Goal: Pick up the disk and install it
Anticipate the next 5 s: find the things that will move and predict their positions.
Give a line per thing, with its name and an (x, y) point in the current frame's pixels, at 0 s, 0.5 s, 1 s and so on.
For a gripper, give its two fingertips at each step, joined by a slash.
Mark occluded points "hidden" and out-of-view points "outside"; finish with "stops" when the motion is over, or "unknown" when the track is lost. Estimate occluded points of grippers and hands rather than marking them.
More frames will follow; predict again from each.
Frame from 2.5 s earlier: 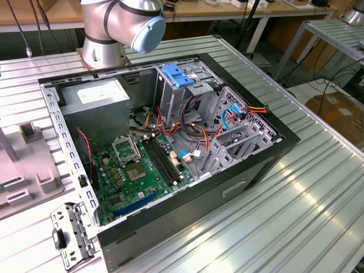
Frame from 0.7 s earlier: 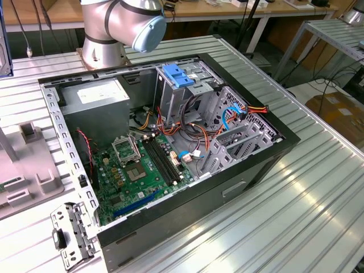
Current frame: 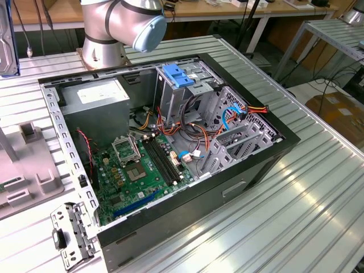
hard disk in blue caddy: (2, 39) (3, 38) (4, 37) (5, 36) (6, 36) (7, 35) (9, 35) (11, 35) (15, 34) (18, 34) (22, 34)
gripper: outside outside outside outside outside outside outside outside outside outside outside/(4, 8)

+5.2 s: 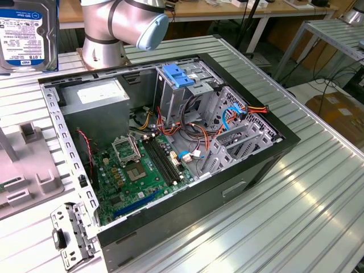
hard disk in blue caddy: (23, 34) (28, 33) (32, 33) (37, 32) (41, 32) (46, 32) (51, 32) (55, 32) (63, 32) (67, 33) (71, 34)
gripper: outside/(8, 8) outside/(16, 8) outside/(21, 7) outside/(26, 7) outside/(32, 7) outside/(36, 7) outside/(43, 7) outside/(48, 7) outside/(55, 7) outside/(62, 8) (61, 0)/(67, 9)

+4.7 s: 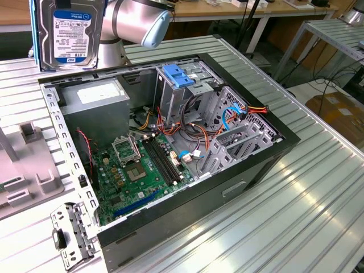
hard disk in blue caddy: (69, 34) (72, 35) (75, 36) (78, 36) (81, 37) (84, 38) (87, 39) (91, 39) (94, 40) (97, 41) (101, 41)
gripper: outside/(64, 9) (63, 1)/(68, 10) (66, 2)/(71, 11) (69, 3)/(74, 12) (72, 4)/(77, 14) (75, 5)/(80, 15) (78, 6)/(84, 16) (82, 7)/(88, 17) (87, 8)/(93, 18) (90, 9)/(96, 18) (93, 10)/(100, 19)

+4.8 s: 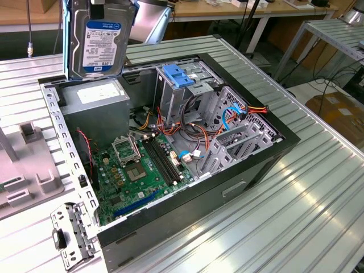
hard disk in blue caddy: (99, 41) (103, 41) (108, 42) (111, 42) (115, 43) (119, 43) (123, 43) (126, 44) (130, 44) (133, 45) (137, 46)
gripper: (92, 9)/(98, 19) (97, 10)/(103, 20) (101, 11)/(108, 20) (105, 12)/(111, 21) (109, 12)/(115, 22) (114, 13)/(120, 23) (117, 14)/(124, 23) (121, 14)/(128, 24) (125, 15)/(132, 25) (128, 16)/(135, 25) (132, 17)/(139, 26)

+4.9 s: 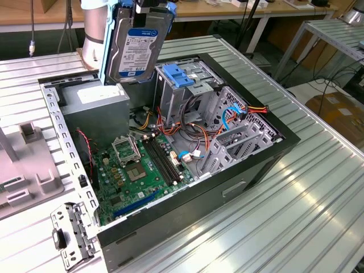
hard disk in blue caddy: (136, 46) (139, 47) (143, 48) (146, 49) (149, 50) (153, 52) (156, 54) (160, 56) (163, 58) (167, 61) (170, 63)
gripper: (131, 16)/(139, 26) (135, 17)/(142, 27) (139, 18)/(147, 28) (143, 20)/(151, 29) (147, 22)/(155, 32) (152, 25)/(160, 34) (155, 27)/(163, 37) (158, 29)/(166, 39) (162, 31)/(170, 41) (165, 33)/(174, 44) (168, 36)/(177, 46)

